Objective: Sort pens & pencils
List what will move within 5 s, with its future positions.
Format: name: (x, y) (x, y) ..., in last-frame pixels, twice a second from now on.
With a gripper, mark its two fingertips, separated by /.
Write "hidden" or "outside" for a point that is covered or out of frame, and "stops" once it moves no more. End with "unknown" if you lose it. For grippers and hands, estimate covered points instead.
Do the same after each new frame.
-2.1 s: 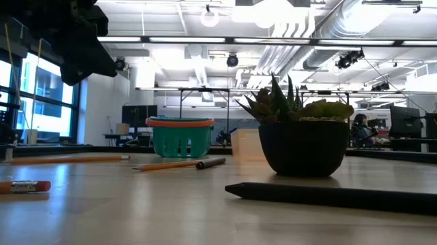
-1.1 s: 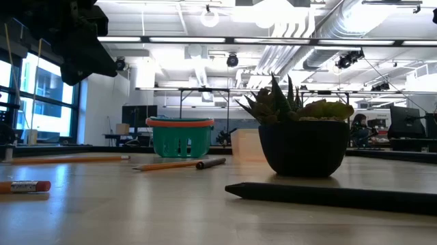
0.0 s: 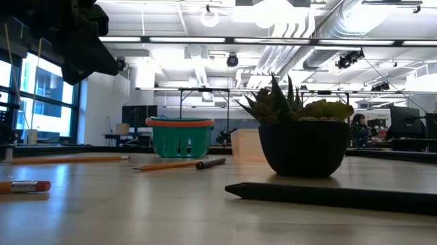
black pen: hidden hidden hidden hidden hidden hidden hidden (430, 88) (411, 53) (371, 36) (333, 48)
robot's right gripper: outside outside outside outside outside outside outside outside outside (389, 40)/(390, 40) (349, 55)/(349, 55)

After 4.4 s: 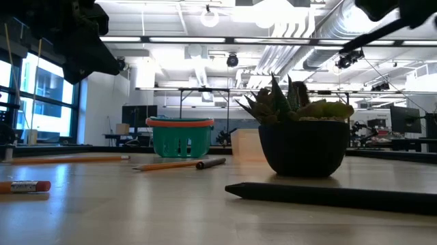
black pen: (379, 33) (337, 44) (315, 62) (303, 76) (305, 81) hidden hidden hidden hidden hidden hidden
robot's right gripper: (407, 39)/(407, 39) (354, 51)/(355, 52) (322, 71)/(323, 71) (301, 84)/(301, 84) (297, 95)/(297, 95) (282, 108)/(282, 108) (271, 114)/(271, 114) (268, 123)/(268, 123) (265, 122)/(270, 126) (260, 116)/(265, 121) (254, 83)/(257, 89)

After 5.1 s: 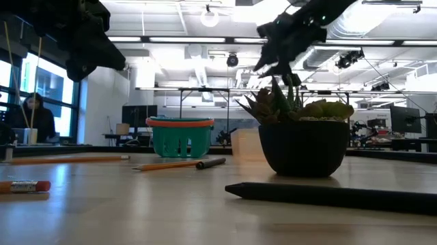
robot's left gripper: (125, 67)/(125, 62) (125, 67)/(125, 62) (124, 67)/(125, 62) (119, 64)/(119, 58) (117, 65)/(117, 59) (116, 68)/(117, 63) (116, 69)/(116, 64) (116, 69)/(116, 64) (113, 74)/(114, 69) stops
robot's right gripper: (254, 75)/(257, 81) (257, 32)/(259, 40) outside outside outside outside outside outside (388, 15)/(384, 41) (353, 107)/(353, 115) (352, 103)/(347, 114)

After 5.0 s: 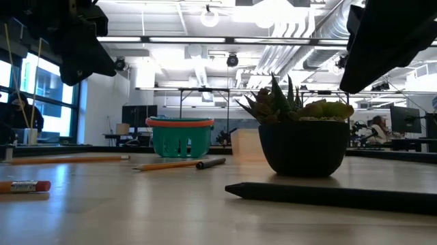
black pen: (336, 197) (336, 197) (336, 197) (336, 197) (336, 197) (339, 195) (343, 194) (346, 192) (350, 183) (347, 129) (315, 43)
robot's left gripper: (116, 74)/(116, 69) (116, 74)/(116, 69) (118, 71)/(118, 67) (118, 71)/(118, 67) (118, 71)/(118, 67) (118, 71)/(118, 67) (118, 71)/(118, 67) (118, 71)/(118, 66) (122, 65)/(122, 60) stops
robot's right gripper: (352, 103)/(347, 114) (355, 142)/(349, 149) (355, 165)/(350, 168) (368, 193)/(361, 193) (379, 219)/(370, 216) (407, 232)/(398, 228) (397, 230)/(389, 226) (408, 231)/(405, 230) (410, 216)/(410, 216) outside (394, 56)/(394, 56)

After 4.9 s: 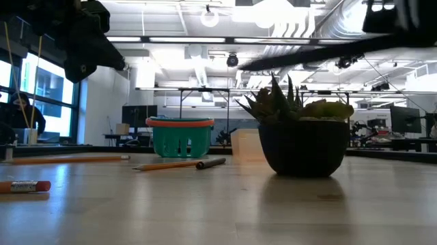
black pen: (336, 51) (229, 12) (200, 5) (191, 4) (187, 5) (208, 13) (222, 27) (239, 48) (255, 64) (259, 76) (261, 90)
robot's left gripper: (122, 65)/(122, 60) (122, 65)/(122, 60) (122, 65)/(122, 60) (122, 65)/(122, 60) (122, 65)/(122, 60) (122, 65)/(122, 60) (122, 65)/(122, 60) (122, 65)/(122, 60) (122, 65)/(123, 60) (129, 57)/(130, 51) (130, 57)/(130, 52)
robot's right gripper: (418, 74)/(418, 74) (316, 5)/(316, 6) outside outside outside (217, 15)/(217, 15) (228, 30)/(228, 30) (245, 51)/(245, 51) (259, 66)/(259, 66) (266, 73)/(266, 73) (263, 97)/(263, 97)

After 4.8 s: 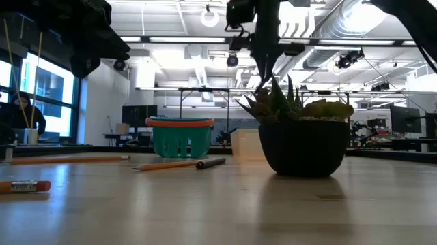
black pen: (262, 84) (261, 100) (261, 116) hidden hidden hidden hidden hidden hidden hidden hidden
robot's left gripper: (130, 57)/(130, 51) (129, 57)/(130, 52) (130, 58)/(130, 53) (130, 58)/(130, 53) (130, 58)/(130, 53) (129, 57)/(130, 52) (124, 53)/(124, 47) (124, 53)/(123, 47) (126, 54)/(126, 49) (125, 53)/(125, 47) (115, 38)/(114, 31)
robot's right gripper: (265, 86)/(265, 86) (262, 115)/(262, 115) (262, 121)/(264, 121) (259, 121)/(264, 121) (255, 121)/(261, 120) (253, 100)/(259, 101) (246, 76)/(252, 78) (249, 50)/(255, 53) outside/(263, 3) outside outside

